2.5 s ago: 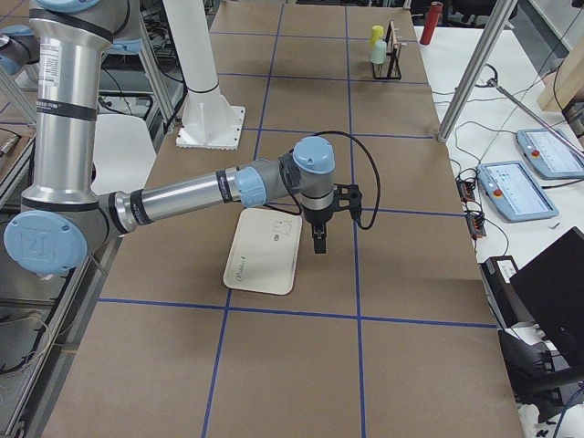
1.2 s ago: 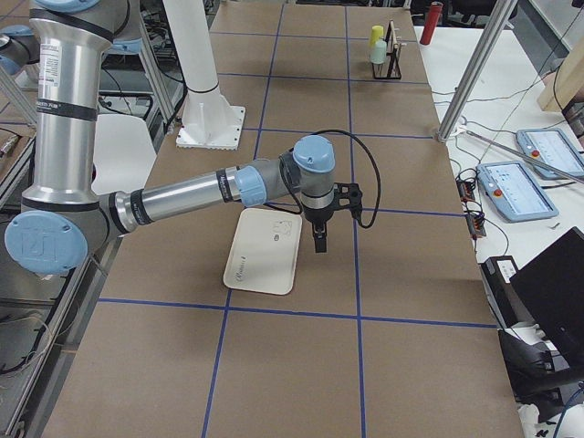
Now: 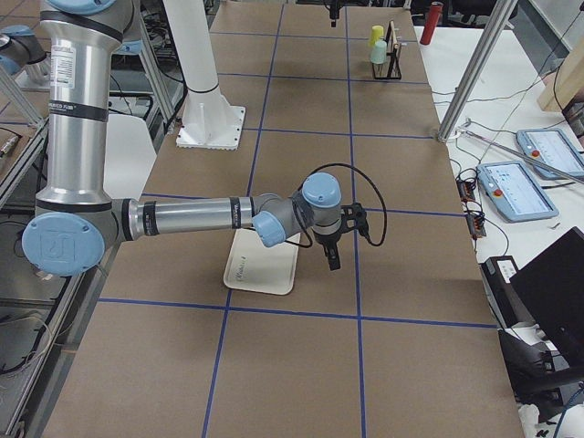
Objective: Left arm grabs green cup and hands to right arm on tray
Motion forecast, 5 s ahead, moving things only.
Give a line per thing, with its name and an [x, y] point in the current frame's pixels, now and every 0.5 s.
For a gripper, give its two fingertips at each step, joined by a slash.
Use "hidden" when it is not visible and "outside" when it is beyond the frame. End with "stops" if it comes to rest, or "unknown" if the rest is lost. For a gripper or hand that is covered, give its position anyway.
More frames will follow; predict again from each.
pale green cup: [378, 52] [378, 52] [378, 52] [378, 52] [378, 52] [379, 45] [381, 33] [372, 34] [359, 42] [346, 49] [339, 51]
robot's left gripper: [334, 21]/[331, 28] [357, 32]/[355, 41] [370, 38]/[368, 48] [376, 40]/[375, 52] [377, 44]/[376, 55] [379, 45]/[378, 53] [381, 27]/[381, 34] [377, 18]/[379, 23] [358, 34]/[364, 35] [345, 48]/[352, 47] [334, 51]/[343, 47]
robot's right gripper: [326, 239]/[333, 265] [325, 235]/[333, 260] [323, 233]/[332, 258] [323, 233]/[332, 259] [324, 232]/[332, 257] [326, 227]/[336, 252] [331, 217]/[339, 241] [335, 195]/[341, 221] [340, 158]/[343, 183] [332, 123]/[332, 149] [325, 88]/[322, 114]

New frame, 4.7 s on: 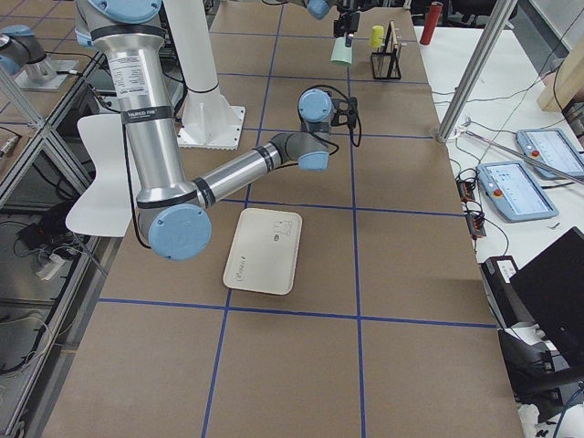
pale green cup: [341, 52] [337, 51] [333, 50] [329, 49] [318, 51] [308, 53] [306, 53] [303, 53] [300, 51] [298, 50] [300, 58]
robot's left gripper: [340, 51]/[347, 49] [333, 52]/[342, 46] [328, 50]/[338, 43] [322, 52]/[332, 45] [313, 57]/[324, 50] [304, 56]/[316, 49] [301, 55]/[312, 48] [299, 55]/[311, 49] [296, 55]/[307, 49] [291, 48]/[305, 38] [298, 34]/[313, 22]
robot's right gripper: [329, 110]/[328, 137] [320, 78]/[317, 104] [314, 58]/[310, 82] [315, 57]/[309, 77] [315, 48]/[309, 67] [313, 45]/[308, 64] [311, 42]/[306, 61] [302, 42]/[298, 57] [298, 47]/[297, 49] stops

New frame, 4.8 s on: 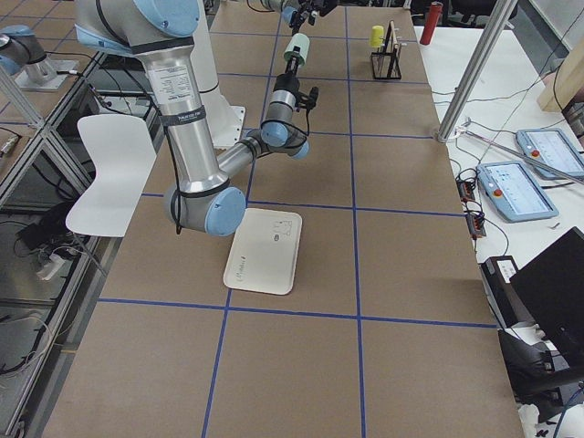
pale green cup: [297, 48] [305, 74] hidden hidden hidden [331, 229] [305, 233] [281, 236] [278, 236] [274, 237] [270, 238]
robot's left gripper: [294, 39]/[309, 27] [311, 25]/[326, 12] [329, 16]/[342, 4] [342, 9]/outside [348, 5]/outside [355, 2]/outside outside outside outside stops
robot's right gripper: [297, 48]/[297, 49] [301, 64]/[301, 65] [314, 101]/[313, 102] [326, 134]/[326, 135] [330, 182]/[330, 183] [332, 224]/[332, 225] [305, 226]/[305, 227] [282, 224]/[282, 225] [274, 225]/[274, 225] [272, 226]/[272, 226] [269, 227]/[269, 228]

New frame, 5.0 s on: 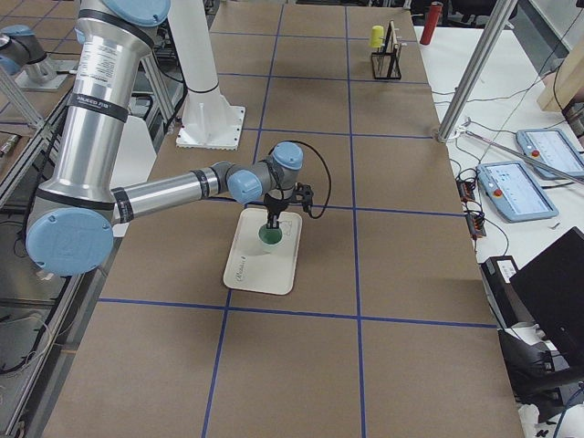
robot's left gripper: outside outside outside outside outside outside outside/[311, 1] stops
robot's right gripper: [270, 227]/[270, 227] [269, 218]/[270, 232] [286, 197]/[286, 221] [305, 208]/[306, 235] [313, 235]/[316, 264] [316, 244]/[319, 273] [321, 241]/[323, 270] [322, 240]/[324, 269] [320, 241]/[322, 270] stops

